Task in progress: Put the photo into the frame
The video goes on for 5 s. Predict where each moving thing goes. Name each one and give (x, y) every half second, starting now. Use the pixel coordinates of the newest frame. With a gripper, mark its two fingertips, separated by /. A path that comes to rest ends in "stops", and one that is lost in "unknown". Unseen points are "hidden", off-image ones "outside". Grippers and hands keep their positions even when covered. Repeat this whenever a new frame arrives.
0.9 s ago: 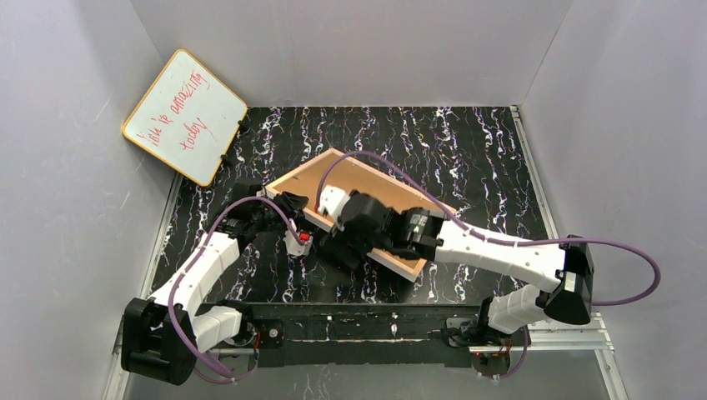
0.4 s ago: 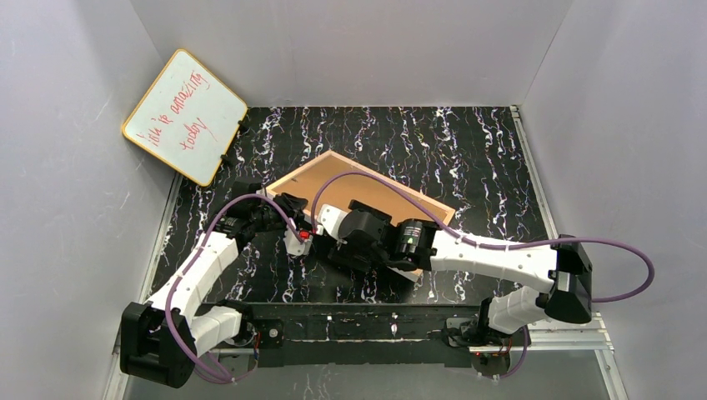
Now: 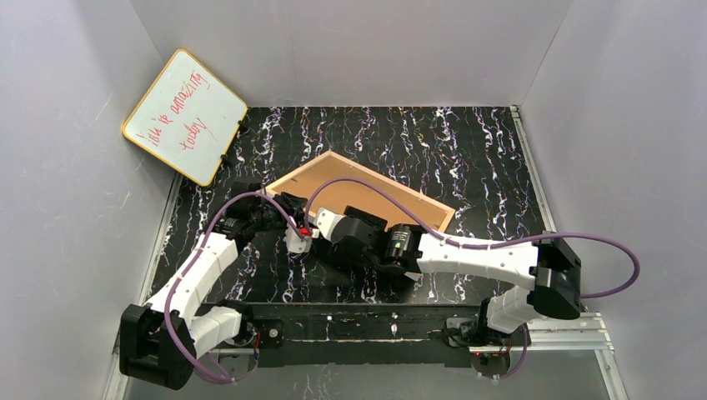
white picture frame with photo: (365, 207) (361, 202) (357, 175) (388, 143) (396, 149) (381, 183) (371, 194) (370, 200) stops
robot's left gripper: (307, 202)/(306, 208) (308, 178)/(304, 207) (265, 123)/(284, 157) (257, 131)/(284, 151) (269, 156)/(293, 168) (259, 175)/(283, 181) (257, 190)/(282, 195) (253, 191)/(279, 192) (260, 214)/(285, 214) (248, 203)/(275, 201) (244, 214)/(272, 211)
robot's right gripper: (356, 246)/(367, 222) (363, 228)/(366, 220) (353, 187)/(360, 179) (386, 127)/(395, 126) (417, 126)/(422, 130) (414, 190)/(419, 194) (408, 210)/(414, 215) (413, 203)/(436, 214) (455, 194)/(485, 202) (461, 199)/(491, 206) (463, 208)/(493, 214)

